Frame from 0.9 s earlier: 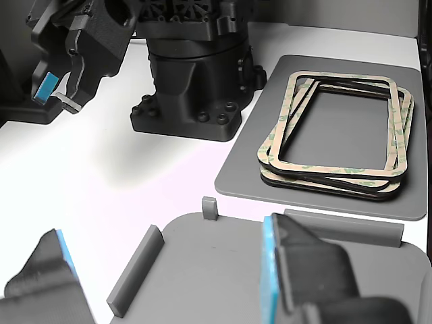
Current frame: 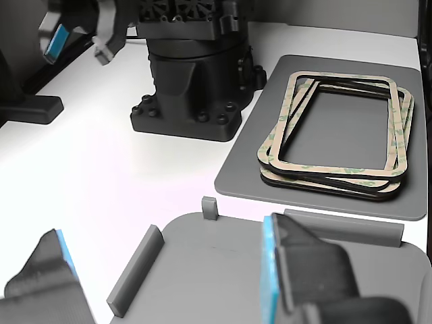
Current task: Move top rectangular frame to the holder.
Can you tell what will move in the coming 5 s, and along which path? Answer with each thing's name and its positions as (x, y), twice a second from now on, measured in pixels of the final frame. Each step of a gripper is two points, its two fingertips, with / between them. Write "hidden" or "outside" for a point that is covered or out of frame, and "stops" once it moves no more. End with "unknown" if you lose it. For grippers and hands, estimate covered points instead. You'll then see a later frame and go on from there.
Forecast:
rectangular frame with adhesive backing: (340, 122) (340, 122) (340, 122) (340, 122) (340, 122) (340, 122) (340, 122) (340, 122) (345, 122) (337, 134) (326, 149)
left gripper: (50, 61)/(104, 63) (150, 86)/(186, 81) (250, 111)/(268, 99) (350, 136)/(350, 117) (367, 169)/(365, 146) (367, 176)/(366, 154) (364, 178)/(364, 156) (361, 179)/(361, 158) (357, 180)/(357, 167) (299, 179)/(304, 171) (228, 177)/(239, 174)

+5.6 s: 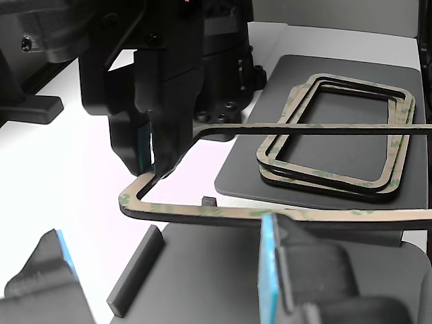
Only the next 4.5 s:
rectangular frame with adhesive backing: (313, 167) (293, 261) (288, 271) (283, 282) (282, 288) (281, 290) (280, 292) (279, 294) (279, 296) (279, 298)
left gripper: (142, 176)/(161, 178) (119, 259)/(137, 264) (118, 267)/(136, 273) (118, 275)/(136, 281) (119, 281)/(138, 286) (117, 282)/(140, 288) (115, 281)/(141, 289) (112, 280)/(143, 290) (56, 224)/(74, 233) (0, 169)/(5, 176)

